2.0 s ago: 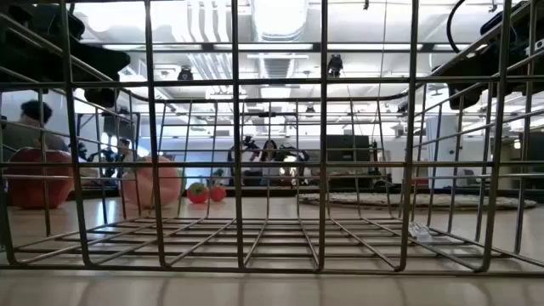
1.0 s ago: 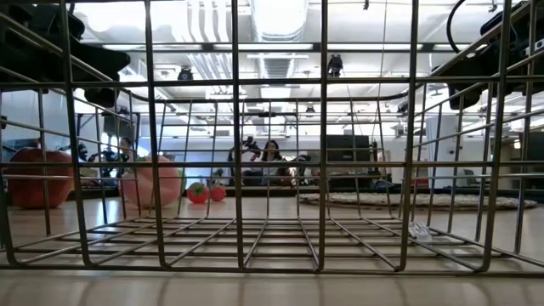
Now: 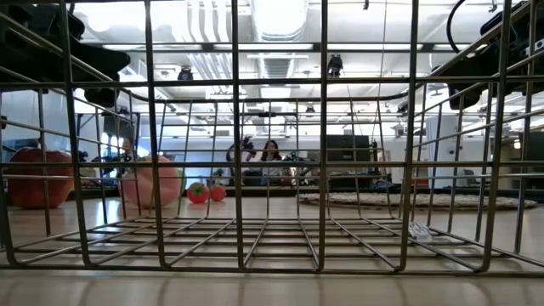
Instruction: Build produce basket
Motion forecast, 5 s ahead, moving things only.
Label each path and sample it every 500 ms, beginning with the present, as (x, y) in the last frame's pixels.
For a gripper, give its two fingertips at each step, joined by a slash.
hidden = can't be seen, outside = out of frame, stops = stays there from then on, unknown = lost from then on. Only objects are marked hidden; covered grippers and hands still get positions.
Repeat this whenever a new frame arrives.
wire basket: (276, 146) (276, 146) (276, 146) (276, 146) (276, 146) (276, 146) (276, 146) (276, 146) (313, 137) (350, 127) (388, 134)
robot's right gripper: (432, 115)/(432, 115) (432, 115)/(432, 115) (429, 92)/(429, 92) (416, 94)/(416, 94) (370, 115)/(369, 119) (319, 87)/(317, 98) (298, 128)/(297, 136) (292, 151)/(292, 152) (310, 120)/(310, 120) (359, 101)/(359, 101) (419, 125)/(419, 125)

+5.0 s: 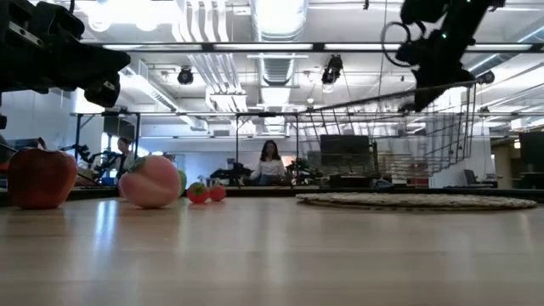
wire basket: (388, 134) (406, 148) (409, 155) stops
robot's right gripper: (419, 125)/(419, 125) (438, 155)/(438, 155) (439, 162)/(439, 162) (435, 164)/(444, 166) (428, 125)/(439, 130) (439, 36)/(439, 48) (425, 47)/(423, 58) (397, 25)/(392, 34) (357, 24)/(352, 31) (327, 42)/(321, 50) (282, 85)/(276, 101)

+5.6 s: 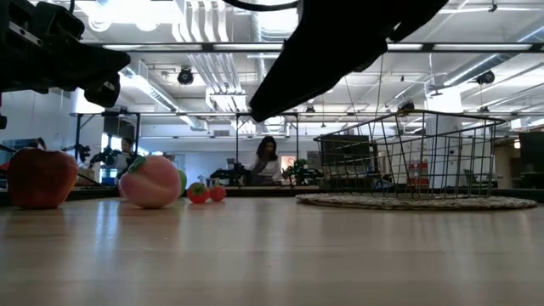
robot's right gripper: (253, 143)/(254, 142) (322, 132)/(321, 126) (455, 80)/(432, 94) outside outside outside outside outside outside outside (482, 40)/(482, 40)

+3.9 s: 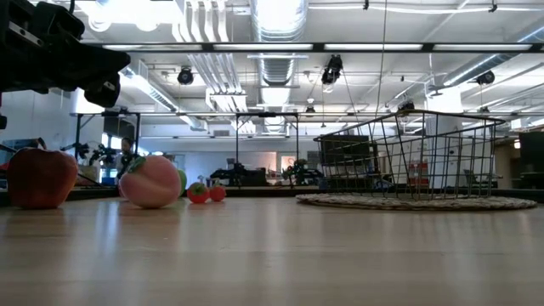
green lime: hidden hidden hidden (395, 56) (419, 105) (443, 155) (451, 175) stops
robot's right gripper: outside outside (534, 39)/(534, 39) (405, 56)/(405, 56) (421, 115)/(421, 115) (442, 153)/(442, 153) (444, 172)/(444, 172) (440, 167)/(442, 164) (402, 122)/(408, 121) (331, 47)/(331, 57) (295, 123)/(292, 127)

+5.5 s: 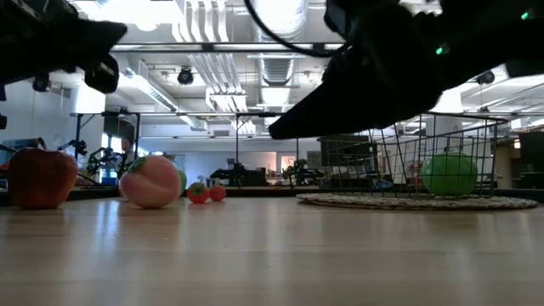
robot's left gripper: (129, 36)/(129, 35) (155, 47)/(155, 47) (171, 94)/(171, 95) (156, 136)/(164, 141) (157, 156)/(166, 157) (164, 164)/(173, 165) (165, 168)/(175, 169) (167, 168)/(172, 169) (165, 169)/(169, 170) (163, 170)/(163, 170) (167, 158)/(167, 158)
robot's right gripper: (263, 164)/(269, 162) (249, 184)/(256, 178) (249, 180)/(258, 178) (252, 174)/(259, 173) (252, 169)/(260, 170) (252, 168)/(261, 169) (253, 167)/(262, 169) (254, 167)/(262, 169) (260, 166)/(268, 168) (316, 123)/(322, 126) (329, 113)/(334, 116)

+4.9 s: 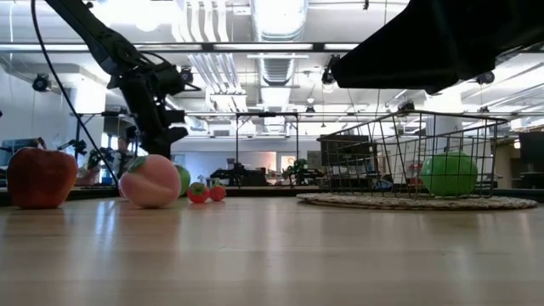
robot's left gripper: (166, 163)/(166, 163) (168, 151)/(168, 151) (165, 161)/(172, 162) (168, 163)/(174, 164) (171, 161)/(173, 161) (162, 153)/(166, 154) (163, 162)/(171, 164) (166, 161)/(171, 162) (167, 156)/(175, 157) (165, 160)/(174, 162) (166, 161)/(175, 163)

